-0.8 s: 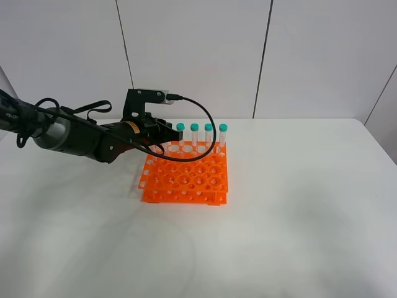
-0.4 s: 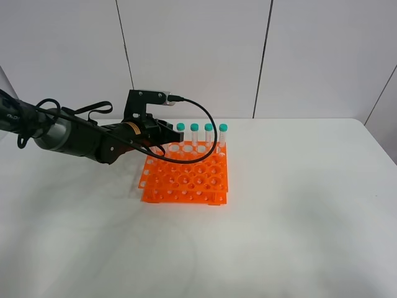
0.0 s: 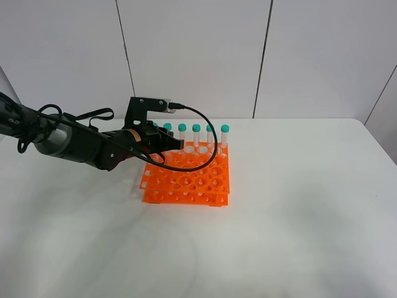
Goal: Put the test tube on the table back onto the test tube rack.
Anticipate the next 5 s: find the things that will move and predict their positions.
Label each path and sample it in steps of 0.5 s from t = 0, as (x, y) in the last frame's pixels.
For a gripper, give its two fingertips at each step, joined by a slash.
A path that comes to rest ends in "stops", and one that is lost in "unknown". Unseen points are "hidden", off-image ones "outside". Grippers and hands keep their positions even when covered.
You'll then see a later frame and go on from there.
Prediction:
black robot gripper: (182, 145)/(174, 137) (183, 146)/(174, 137) (184, 145)/(176, 135) (184, 146)/(177, 136) (184, 147)/(178, 137) (181, 136)/(175, 126) (169, 119)/(160, 112) (126, 110)/(118, 113) (97, 117)/(88, 126) (51, 113)/(47, 124) outside

